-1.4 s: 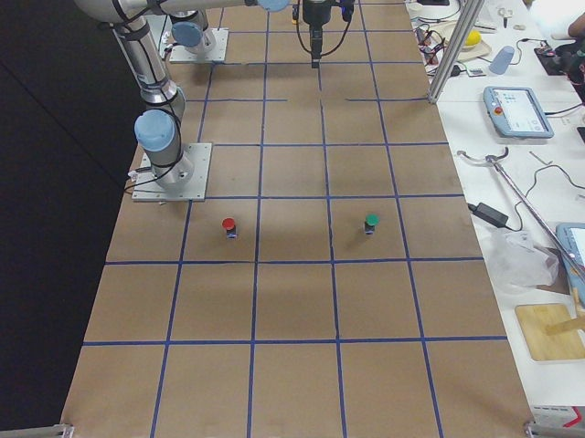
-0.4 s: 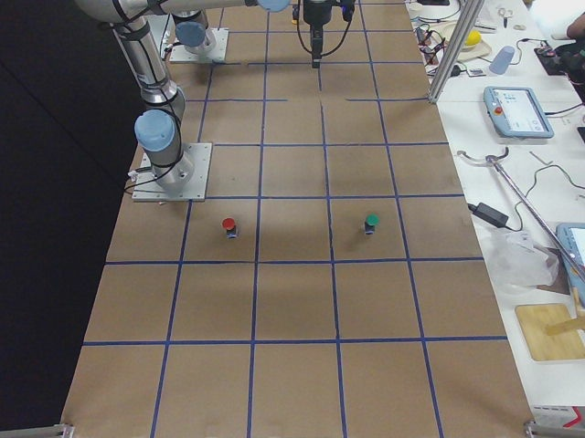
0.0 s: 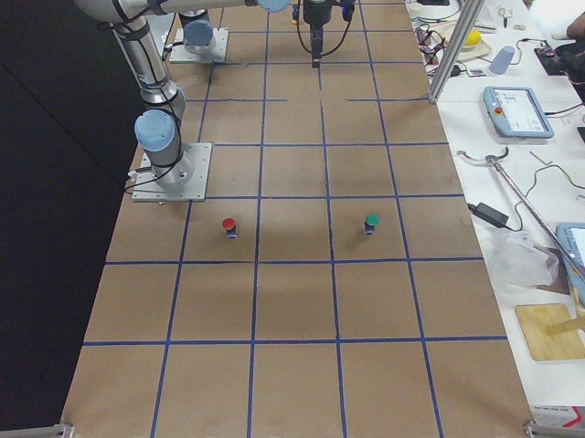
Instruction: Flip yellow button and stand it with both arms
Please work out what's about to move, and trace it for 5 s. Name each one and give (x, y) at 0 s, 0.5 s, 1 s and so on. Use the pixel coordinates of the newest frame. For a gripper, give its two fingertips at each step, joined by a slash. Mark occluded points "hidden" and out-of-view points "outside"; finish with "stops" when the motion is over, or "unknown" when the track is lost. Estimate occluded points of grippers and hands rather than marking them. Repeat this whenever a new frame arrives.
robot's left gripper: outside outside outside/(294, 4) (298, 0)/(293, 9) (298, 2)/(294, 10) (295, 7)/(293, 11) (299, 4)/(297, 7) (304, 14)/(302, 16) (308, 25)/(307, 21) (305, 16)/(303, 7) (305, 9)/outside
robot's right gripper: (315, 49)/(316, 67) (315, 49)/(316, 67) (315, 49)/(316, 67) (315, 49)/(316, 67) (315, 49)/(316, 67) (316, 50)/(316, 68) (318, 50)/(318, 68) (320, 55)/(319, 73) (322, 64)/(318, 85) (316, 53)/(304, 78) (322, 23)/(301, 47)

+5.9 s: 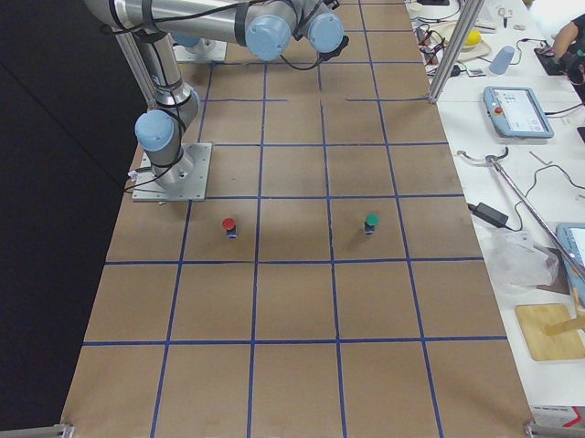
yellow button: hidden hidden hidden hidden hidden hidden hidden (300, 97) (295, 130) (290, 173) (291, 206)
robot's left gripper: (305, 3)/outside (305, 3)/outside (305, 2)/outside (306, 1)/outside (305, 4)/outside (304, 7)/outside (302, 18)/outside (309, 20)/(311, 14) outside/(317, 3) outside outside
robot's right gripper: (324, 4)/(300, 23) outside/(295, 12) outside/(295, 9) outside/(297, 5) outside/(299, 5) (316, 9)/(306, 18) (309, 46)/(303, 57) (304, 81)/(304, 93) (301, 131)/(305, 142) (290, 175)/(299, 183) (289, 204)/(301, 205)

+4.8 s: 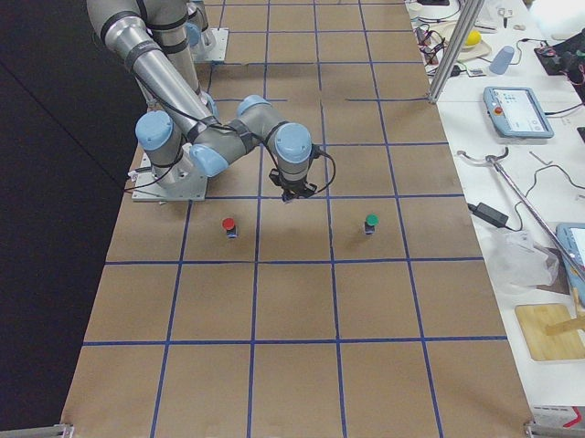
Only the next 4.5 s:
yellow button: (287, 194) (295, 217) (298, 223) stops
robot's right gripper: (287, 190)/(298, 195) (293, 215)/(305, 214) (296, 221)/(306, 216) (290, 224)/(313, 215) (297, 216)/(325, 209) (317, 187)/(348, 183) (331, 138)/(363, 142) (337, 90)/(364, 102) (334, 55)/(355, 72) (333, 42)/(343, 61)

